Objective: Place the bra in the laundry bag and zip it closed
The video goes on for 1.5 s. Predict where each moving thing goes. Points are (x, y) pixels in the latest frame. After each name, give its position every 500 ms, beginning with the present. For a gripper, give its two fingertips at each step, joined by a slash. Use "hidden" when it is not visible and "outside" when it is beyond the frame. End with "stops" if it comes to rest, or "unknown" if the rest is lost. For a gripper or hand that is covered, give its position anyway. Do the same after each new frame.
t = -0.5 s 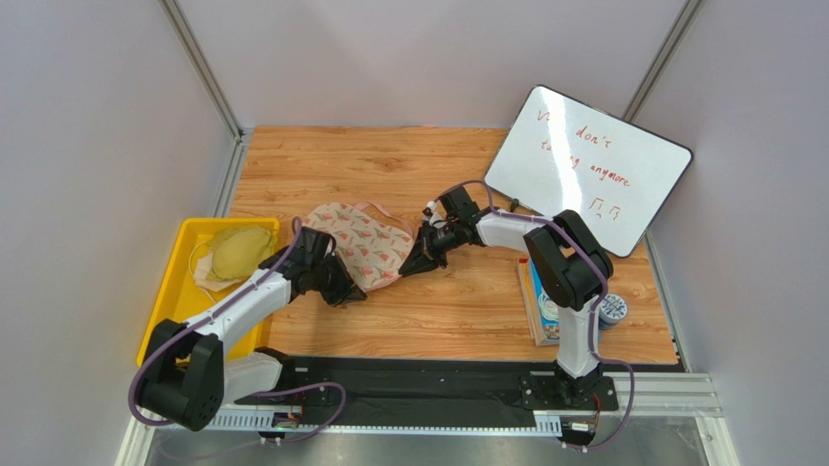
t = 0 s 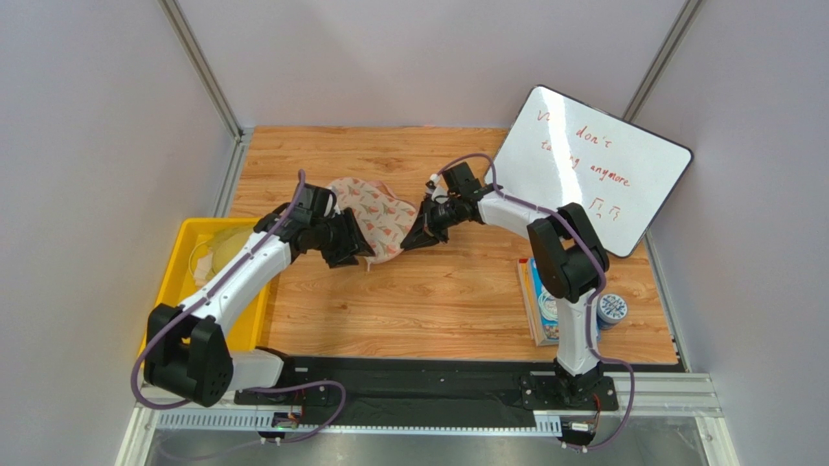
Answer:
robot's left gripper: (359, 262)/(373, 255) (352, 296)/(371, 292) (339, 313)/(353, 310) (359, 317)/(371, 316)
robot's right gripper: (404, 246)/(404, 246) (425, 242)/(452, 249) (451, 259)/(480, 265) (471, 302)/(485, 306)

